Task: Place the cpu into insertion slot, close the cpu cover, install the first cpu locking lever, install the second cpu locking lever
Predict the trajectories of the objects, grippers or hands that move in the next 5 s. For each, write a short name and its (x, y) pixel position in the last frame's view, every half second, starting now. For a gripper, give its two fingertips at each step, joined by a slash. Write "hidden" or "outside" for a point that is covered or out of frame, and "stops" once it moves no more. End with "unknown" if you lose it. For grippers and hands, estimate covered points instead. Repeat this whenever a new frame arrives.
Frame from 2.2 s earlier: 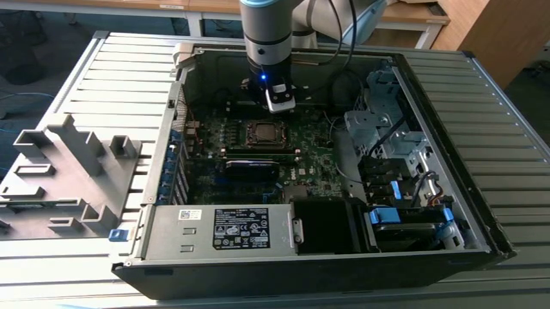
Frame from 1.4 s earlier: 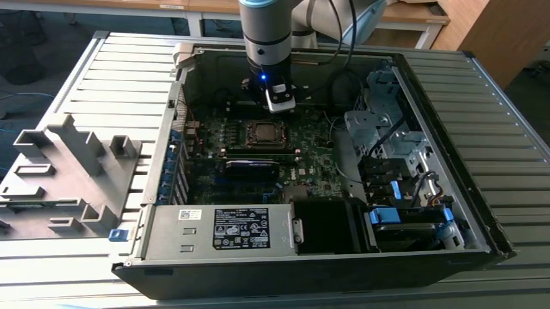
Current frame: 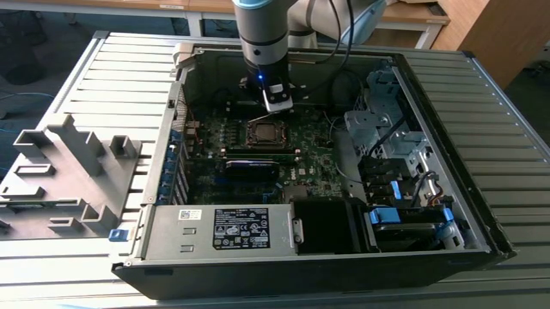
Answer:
gripper: (275, 114)/(274, 114) (275, 115)/(275, 115) (275, 112)/(275, 112) (275, 109)/(275, 109) (275, 107)/(275, 107) (276, 105)/(275, 105) stops

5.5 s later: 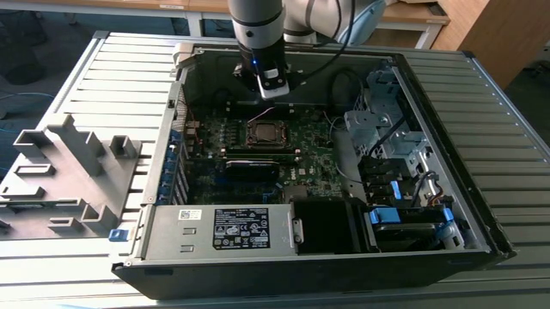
gripper: (272, 105)/(272, 105) (272, 110)/(272, 110) (272, 110)/(272, 110) (272, 113)/(272, 113) (273, 114)/(273, 114) stops

